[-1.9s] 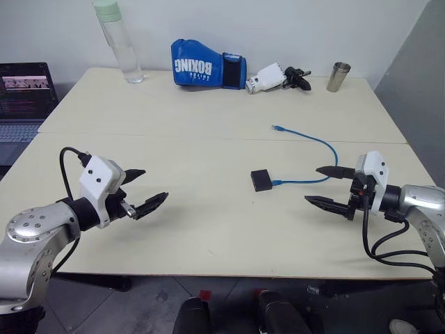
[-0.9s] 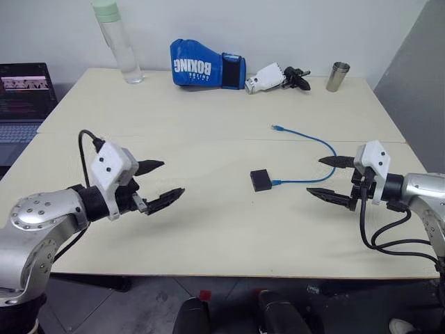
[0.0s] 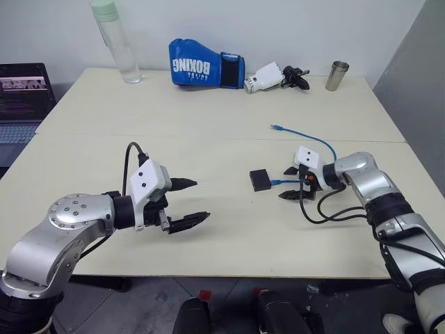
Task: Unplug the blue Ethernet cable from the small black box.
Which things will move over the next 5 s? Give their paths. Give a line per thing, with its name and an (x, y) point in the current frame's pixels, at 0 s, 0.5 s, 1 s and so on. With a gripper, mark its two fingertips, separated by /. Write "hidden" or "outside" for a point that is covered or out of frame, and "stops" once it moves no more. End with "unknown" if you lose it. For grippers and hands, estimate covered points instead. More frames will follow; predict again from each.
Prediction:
small black box: (261, 180) (260, 180) (257, 176) (236, 171) (216, 166) (213, 169) (216, 174) (219, 171) (220, 175) (222, 177) (223, 177)
blue Ethernet cable: (309, 156) (309, 156) (307, 154) (291, 154) (274, 153) (272, 154) (272, 156) (273, 160) (273, 165) stops
left gripper: (197, 183)/(211, 213) (197, 184)/(209, 215) (195, 184)/(209, 207) (205, 175)/(217, 192) (216, 165)/(224, 176) (221, 167)/(223, 172) (222, 170)/(224, 174) (224, 168)/(224, 172) (226, 172)/(226, 176) (228, 173)/(228, 178) (229, 175)/(229, 180)
right gripper: (284, 173)/(278, 196) (277, 180)/(276, 187) (275, 177)/(273, 182) (256, 169)/(256, 175) (237, 162)/(238, 168) (234, 162)/(236, 172) (237, 162)/(239, 179) (248, 173)/(248, 190) (245, 173)/(245, 194) (239, 174)/(240, 194) (234, 176)/(234, 193)

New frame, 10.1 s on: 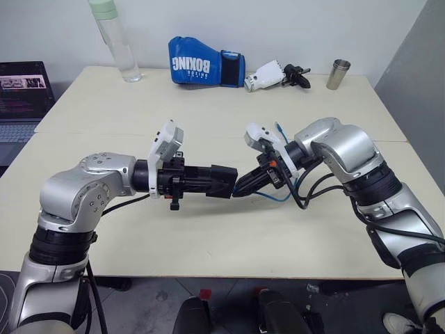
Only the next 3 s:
small black box: (222, 182) (210, 183) (207, 180) (188, 159) (160, 155) (158, 161) (158, 161)
blue Ethernet cable: (274, 170) (289, 173) (309, 161) stops
left gripper: (227, 179)/(227, 185) (217, 180)/(216, 186) (213, 177)/(213, 182) (191, 156)/(194, 161) (159, 150)/(167, 155) (154, 157)/(170, 163) (145, 160)/(175, 168)
right gripper: (234, 187)/(233, 196) (261, 193)/(261, 200) (277, 174)/(276, 179) (264, 145)/(255, 168) (226, 147)/(213, 172) (217, 154)/(208, 183) (220, 154)/(211, 182)

